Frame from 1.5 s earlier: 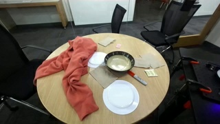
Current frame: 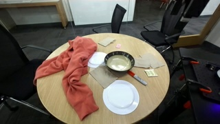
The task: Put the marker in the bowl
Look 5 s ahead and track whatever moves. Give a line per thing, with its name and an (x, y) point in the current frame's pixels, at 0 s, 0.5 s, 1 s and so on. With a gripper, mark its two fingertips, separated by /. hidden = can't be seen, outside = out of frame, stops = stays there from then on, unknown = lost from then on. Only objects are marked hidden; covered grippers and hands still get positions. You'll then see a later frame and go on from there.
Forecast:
gripper: (172, 14)/(177, 27) (168, 32)/(167, 44) (164, 46)/(158, 56) (156, 57)/(150, 66) (149, 62)/(141, 71) (146, 67)/(138, 76) (144, 71)/(135, 81) (142, 75)/(134, 84) (138, 78)/(134, 82) (138, 79)/(136, 81) (144, 83)/(142, 86)

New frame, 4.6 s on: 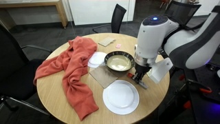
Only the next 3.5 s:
gray marker with red cap: (137, 81) (140, 79) (138, 72) (130, 58) (124, 54) (124, 56) (119, 61) (116, 65)
gripper: (139, 80)/(137, 82) (144, 82)/(142, 85) (139, 71)/(137, 74) (131, 57)/(128, 59) (125, 54)/(122, 55) (125, 56)/(122, 57) (127, 56)/(122, 59) (129, 54)/(119, 59)

